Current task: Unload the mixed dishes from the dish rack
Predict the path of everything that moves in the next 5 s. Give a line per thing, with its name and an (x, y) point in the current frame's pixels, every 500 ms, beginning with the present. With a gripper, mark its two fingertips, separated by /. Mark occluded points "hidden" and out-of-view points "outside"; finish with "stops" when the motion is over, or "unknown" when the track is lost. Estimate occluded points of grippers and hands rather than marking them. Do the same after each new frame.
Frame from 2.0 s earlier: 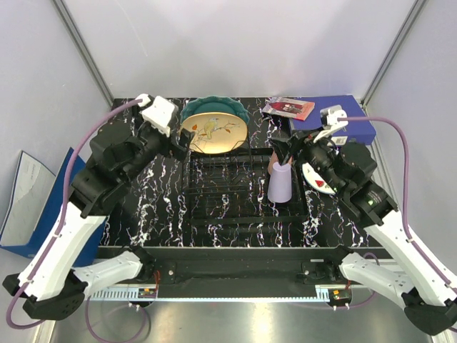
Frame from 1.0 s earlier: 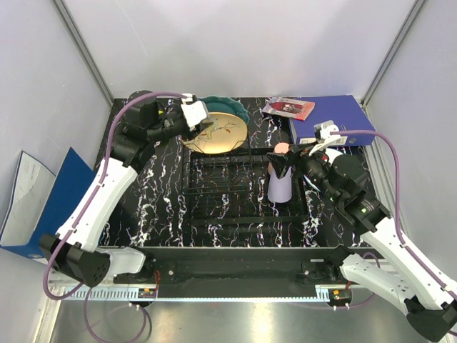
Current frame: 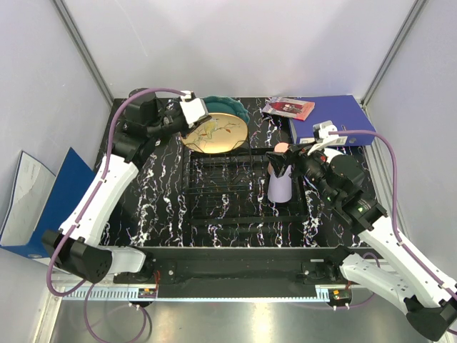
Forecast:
cream plate with bird pattern: (214, 133) (213, 125) (213, 120) (214, 124) stops
robot's left gripper: (210, 112)/(211, 116) (208, 107)/(210, 111) (195, 63)/(197, 66) (182, 60)/(188, 67) (191, 80)/(207, 104) (205, 96)/(210, 106) (205, 95)/(210, 106) (185, 95)/(195, 106) (168, 104)/(182, 113) (180, 111)/(191, 120) (192, 118)/(197, 123)
robot's right gripper: (267, 152)/(288, 145) (266, 152)/(286, 145) (266, 152)/(287, 145) (268, 151)/(288, 144) (268, 153)/(288, 146) (268, 156)/(288, 149) (267, 157)/(287, 151) (266, 158)/(286, 152) stops

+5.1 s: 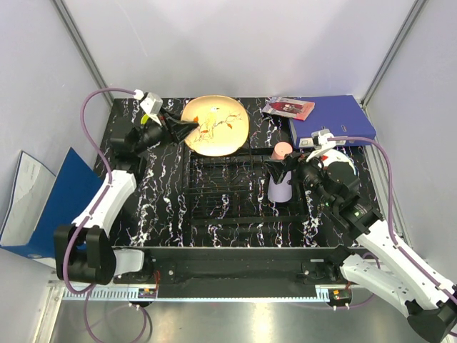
cream plate with bird pattern: (215, 126) (215, 126) (210, 124) (197, 96) (202, 95) (231, 131) (243, 143) (247, 142) (272, 134) (305, 119) (332, 109)
robot's left gripper: (194, 119)/(198, 123) (196, 121)/(196, 121) (187, 120)/(187, 121) (171, 96)/(172, 96) (179, 101)/(180, 101) (210, 134)/(211, 134) (223, 141)/(224, 141) (223, 136)/(224, 136) (207, 114)/(220, 114) (163, 115)/(177, 120) (181, 139)/(195, 140)
robot's right gripper: (265, 161)/(284, 155) (265, 161)/(284, 156) (264, 159)/(282, 154) (265, 156)/(284, 152) (286, 133)/(298, 132) (277, 145)/(290, 142) (264, 145)/(272, 145) (273, 142)/(273, 142) (284, 153)/(284, 153) (335, 130)/(335, 130) (364, 109)/(364, 109)

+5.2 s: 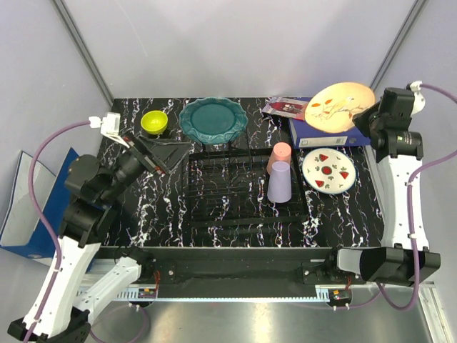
cream plate with bird pattern: (340, 107) (334, 131) (329, 155) (327, 165) (328, 169) stops
robot's left gripper: (178, 140)/(192, 142) (186, 148)/(201, 148) (190, 154)/(204, 153) (191, 158)/(206, 156) (192, 159)/(207, 158) (193, 161)/(208, 158) (193, 161)/(208, 159) (189, 158)/(206, 156) (165, 93)/(193, 102) (188, 106)/(204, 124) (199, 114)/(202, 119)
robot's right gripper: (358, 118)/(358, 118) (344, 163)/(344, 163) (341, 169)/(341, 169) (339, 180)/(339, 180) (339, 182)/(339, 182) (338, 168)/(342, 188) (342, 163)/(346, 184) (336, 156)/(341, 175) (295, 139)/(303, 146) (288, 147)/(297, 150) (286, 149)/(295, 153)

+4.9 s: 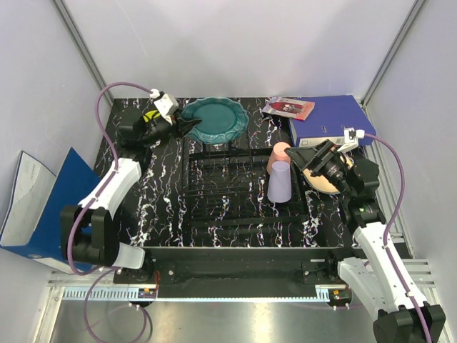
teal scalloped plate: (215, 121) (218, 121) (210, 106) (206, 82) (214, 83) (228, 119) (243, 134) (253, 138) (257, 138) (298, 125) (329, 137)
robot's left gripper: (198, 114)/(202, 119) (200, 117)/(201, 119) (192, 103)/(194, 106) (183, 82)/(185, 85) (197, 99)/(198, 98) (212, 133)/(213, 132) (226, 140)/(228, 138) (236, 143)/(237, 142) (227, 134)/(240, 125) (180, 122)/(192, 113) (184, 146)/(197, 136)
robot's right gripper: (286, 149)/(295, 152) (285, 150)/(293, 154) (283, 150)/(292, 155) (285, 144)/(293, 150) (293, 127)/(302, 130) (284, 127)/(290, 131) (272, 129)/(280, 135) (265, 135)/(268, 137) (269, 136)/(270, 136) (318, 124)/(318, 125) (340, 153)/(341, 155)

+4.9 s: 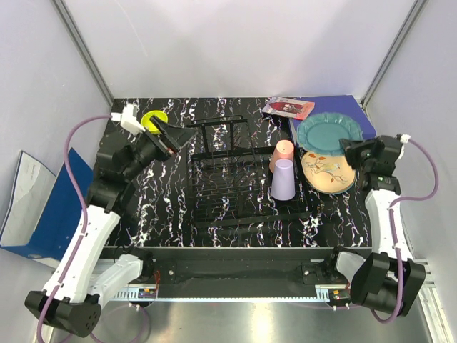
teal scalloped plate: (329, 134) (330, 150) (331, 164) (332, 164) (331, 169) stops
robot's left gripper: (183, 140)/(196, 130) (185, 149)/(197, 140) (185, 151)/(198, 143) (188, 154)/(201, 145) (190, 155)/(202, 147) (190, 156)/(203, 148) (190, 157)/(202, 149) (171, 155)/(189, 146) (169, 164)/(188, 154) (175, 166)/(193, 157) (178, 164)/(196, 156)
robot's right gripper: (342, 142)/(343, 144) (340, 166)/(340, 168) (343, 172)/(343, 174) (343, 169)/(344, 174) (342, 166)/(344, 183) (342, 173)/(347, 192) (350, 165)/(357, 188) (344, 136)/(350, 158) (291, 149)/(306, 159) (285, 169)/(303, 175) (287, 175)/(310, 179)

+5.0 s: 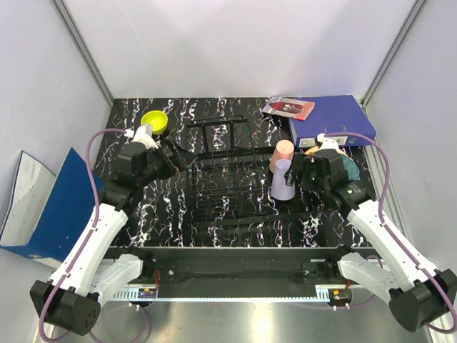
lavender cup: (283, 180) (283, 180) (283, 180) (286, 174) (286, 162) (271, 130) (233, 117) (217, 121) (206, 120) (121, 95) (130, 120)
robot's left gripper: (178, 164)/(196, 156) (175, 162)/(193, 154) (176, 168)/(194, 160) (177, 169)/(194, 161) (175, 164)/(193, 155) (172, 140)/(186, 133) (198, 124)/(201, 124) (211, 127)/(214, 127) (203, 125)/(204, 125) (129, 97)/(129, 96) (143, 136)/(144, 135)
robot's right gripper: (287, 175)/(310, 179) (280, 169)/(304, 172) (274, 172)/(297, 173) (278, 167)/(295, 168) (287, 145)/(306, 147) (285, 119)/(298, 125) (245, 104)/(248, 110) (230, 109)/(231, 113) (229, 117)/(235, 121) (271, 123)/(286, 127) (280, 149)/(299, 154)

